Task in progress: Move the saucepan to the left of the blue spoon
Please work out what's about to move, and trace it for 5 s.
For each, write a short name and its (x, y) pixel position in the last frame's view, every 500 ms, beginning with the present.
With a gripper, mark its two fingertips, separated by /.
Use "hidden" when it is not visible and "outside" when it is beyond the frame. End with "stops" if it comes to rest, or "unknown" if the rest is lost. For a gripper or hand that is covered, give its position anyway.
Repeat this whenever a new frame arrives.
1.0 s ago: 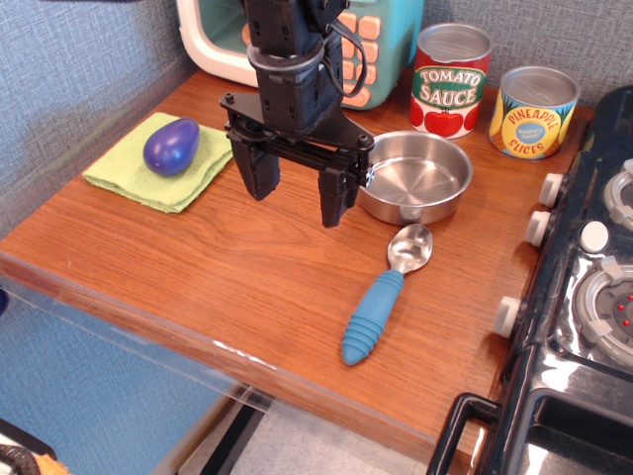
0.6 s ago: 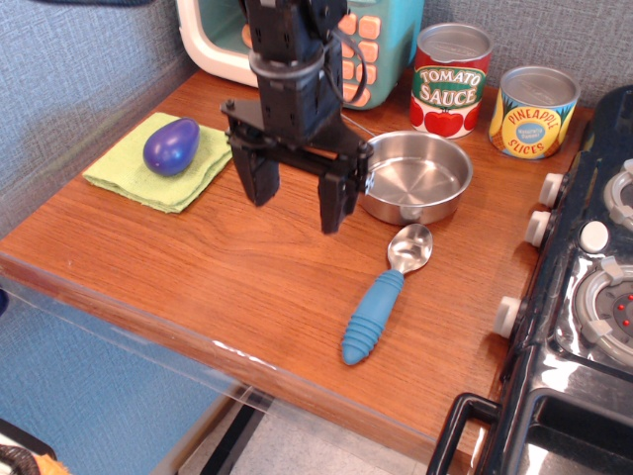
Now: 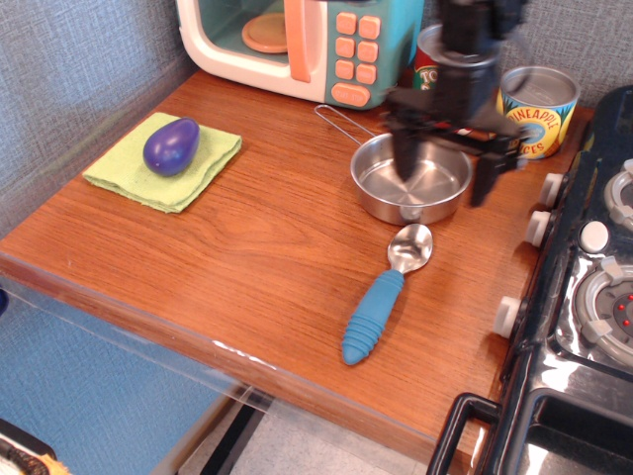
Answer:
small steel saucepan: (409, 176) (415, 175) (417, 177) (395, 186) (395, 187) (394, 185) (391, 174) (338, 191) (285, 208) (254, 260) (257, 269)
black robot gripper: (405, 179)/(478, 204) (468, 172)/(533, 196) (462, 171)/(524, 199) (443, 176)/(510, 203) (430, 184)/(496, 212) (435, 199)/(463, 212) (436, 192)/(451, 200) (385, 205)/(402, 212) (333, 218)/(352, 225) (299, 270)/(324, 280) (287, 261)/(342, 278)

